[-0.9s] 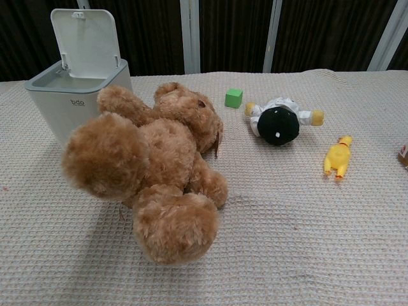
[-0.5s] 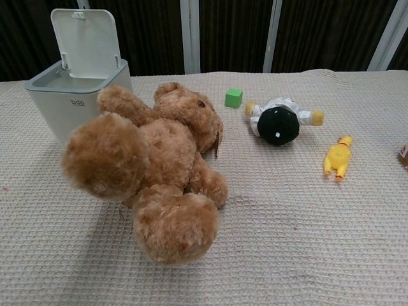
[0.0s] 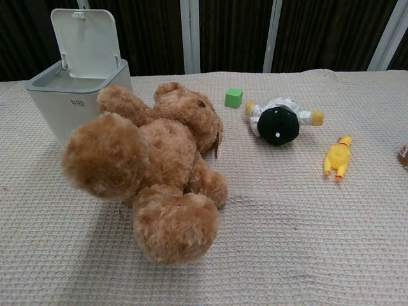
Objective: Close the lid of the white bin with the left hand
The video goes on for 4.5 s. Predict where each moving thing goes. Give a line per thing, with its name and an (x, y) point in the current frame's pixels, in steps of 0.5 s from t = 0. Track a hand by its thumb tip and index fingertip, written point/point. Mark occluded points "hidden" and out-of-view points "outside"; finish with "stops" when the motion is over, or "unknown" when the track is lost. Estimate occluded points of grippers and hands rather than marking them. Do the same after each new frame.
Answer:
white bin lid: (87, 43) (87, 43) (87, 43) (87, 44) (82, 45) (76, 55) (76, 66) (78, 73) stops
left black robot hand: outside outside (64, 0)/(52, 2) (74, 0)/(67, 9) (72, 1)/(65, 17) (58, 20)/(43, 36) (62, 55)/(39, 56) (69, 78)/(43, 72) (68, 85)/(43, 79) (66, 35)/(33, 39)

